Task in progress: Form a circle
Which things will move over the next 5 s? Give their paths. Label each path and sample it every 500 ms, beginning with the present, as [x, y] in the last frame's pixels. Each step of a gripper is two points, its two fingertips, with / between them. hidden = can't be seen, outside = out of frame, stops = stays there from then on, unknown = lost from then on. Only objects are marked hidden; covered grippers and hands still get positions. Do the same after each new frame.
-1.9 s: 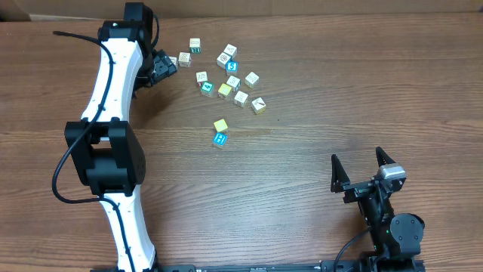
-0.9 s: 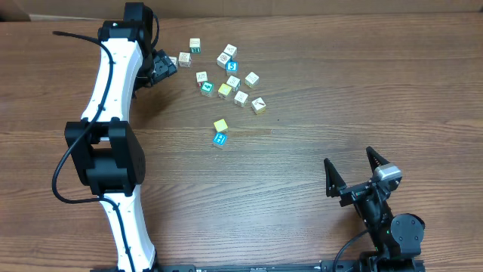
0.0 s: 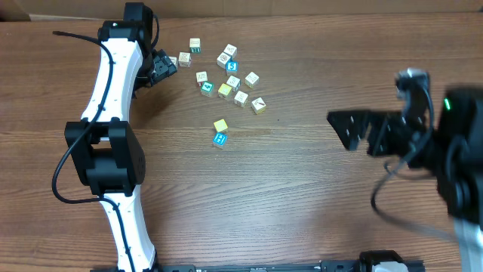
robot's right gripper: [331, 118]/[368, 115] [300, 117]/[308, 118] [252, 125]/[260, 125] [249, 124]/[255, 124] [236, 135]/[236, 135] [234, 134]/[234, 134] [233, 136]/[233, 136] [230, 139]/[230, 139] [232, 144]/[233, 144] [230, 134]/[239, 135] [208, 142]/[226, 144]

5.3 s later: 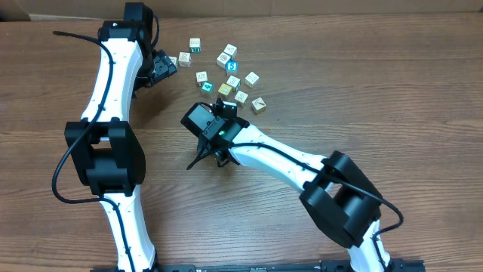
robot's right gripper: [208, 143]/[226, 145] [208, 144]/[227, 146] [204, 146]/[223, 148] [202, 147]/[221, 149] [205, 146]/[225, 145] [247, 72]/[272, 71] [251, 83]/[273, 79] [238, 73]/[260, 67] [246, 72]/[261, 65] [248, 77]/[262, 70] [249, 80]/[260, 75]

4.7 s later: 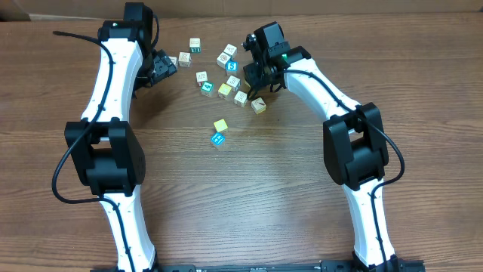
cream wooden block: [252, 79] hidden hidden hidden [253, 129] [251, 128] [251, 127] hidden hidden hidden hidden
robot's right gripper: [248, 78]/[262, 71] [252, 80]/[258, 77] [258, 73]/[264, 70] [261, 97]/[267, 94] [252, 128]/[258, 125] [251, 127]/[257, 125] [249, 126]/[256, 123] [242, 134]/[248, 131] stops

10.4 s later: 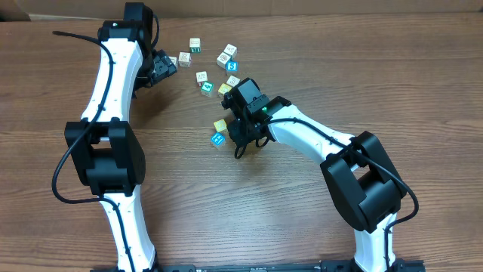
robot's right gripper: [233, 137]/[241, 132] [233, 138]/[242, 133] [234, 137]/[241, 133] [233, 138]/[241, 133] [233, 138]/[241, 132] [231, 138]/[241, 132] [231, 139]/[242, 132] [230, 139]/[242, 131] [231, 129]/[244, 121] [244, 100]/[276, 85] [258, 92]/[291, 80]

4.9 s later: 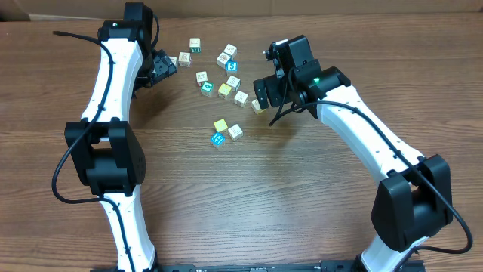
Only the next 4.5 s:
robot's right gripper: [258, 92]/[291, 80] [258, 92]/[291, 80] [258, 92]/[291, 80] [258, 92]/[291, 80] [258, 92]/[291, 79] [254, 81]/[288, 68] [259, 74]/[279, 68] outside [246, 37]/[274, 28] [232, 62]/[255, 54]

